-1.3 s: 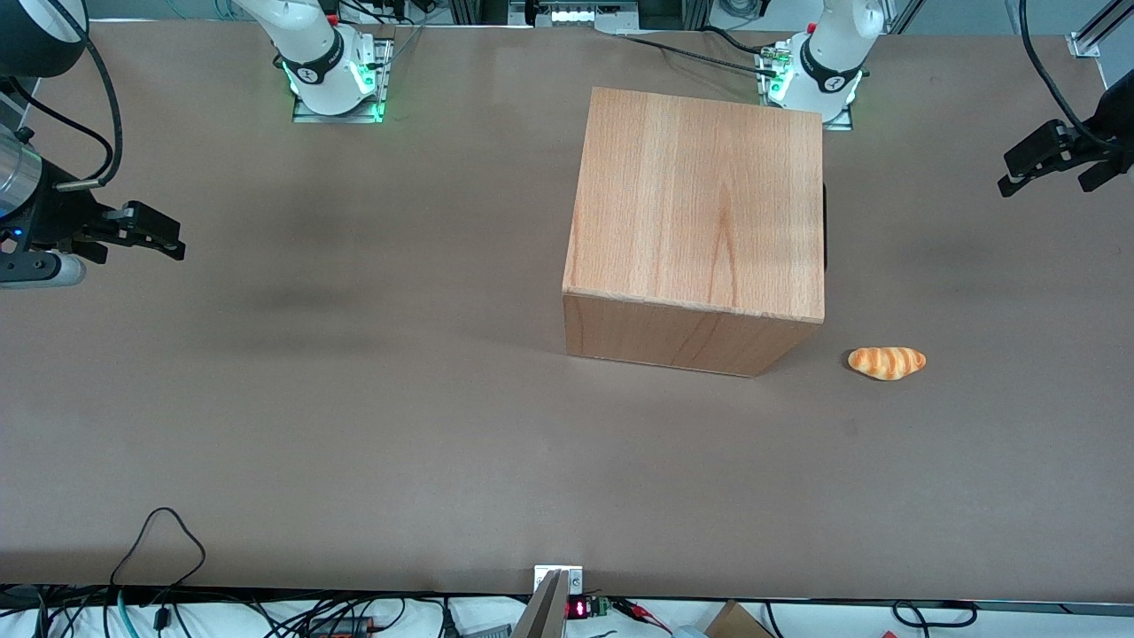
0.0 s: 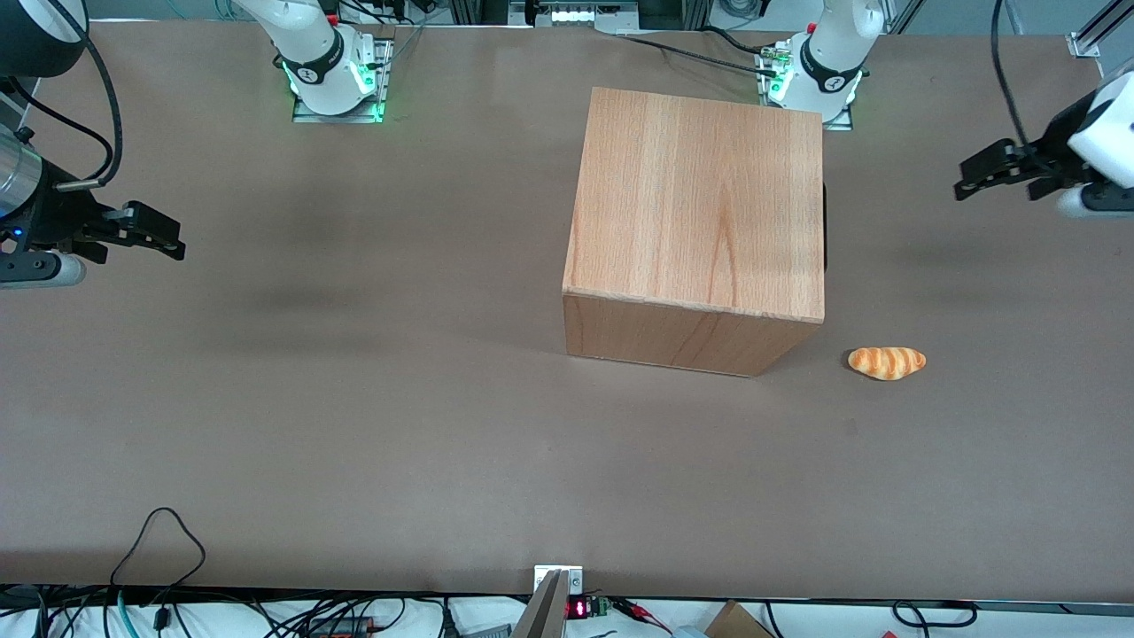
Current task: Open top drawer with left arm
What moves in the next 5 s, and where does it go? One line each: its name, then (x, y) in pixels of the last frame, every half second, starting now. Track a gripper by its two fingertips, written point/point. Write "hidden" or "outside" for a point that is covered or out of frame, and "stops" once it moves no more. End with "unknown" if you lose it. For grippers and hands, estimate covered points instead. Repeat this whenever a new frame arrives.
wooden top drawer with black handle: (719, 229) (719, 229) (719, 229) (719, 229) (719, 229) (719, 229) (719, 229) (737, 230) (767, 233) (796, 236) (822, 238)
right gripper: (957, 193)/(962, 170) (898, 211)/(905, 191) (845, 225)/(850, 211) (833, 231)/(838, 219) (822, 236)/(827, 226) (822, 240)/(827, 230) (822, 244)/(827, 233) (835, 251)/(839, 242) (864, 257)/(868, 248) (894, 261)/(898, 252) (923, 265)/(926, 256)

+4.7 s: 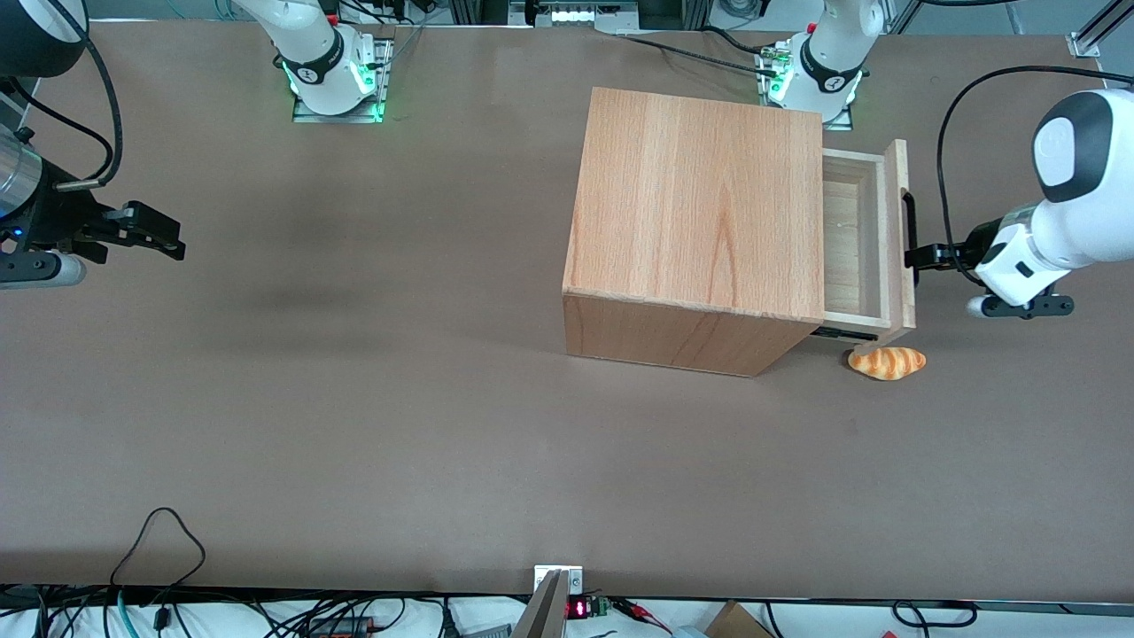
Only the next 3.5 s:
wooden top drawer with black handle: (806, 237) (835, 239) (849, 241) (859, 243) stops
right gripper: (905, 262)/(909, 253) (936, 268)/(939, 259) (952, 270)/(955, 261) (967, 273)/(972, 263) (1005, 273)/(1015, 258) (1024, 258)/(1036, 237) (1009, 249)/(1020, 224) (1006, 230)/(1017, 204)

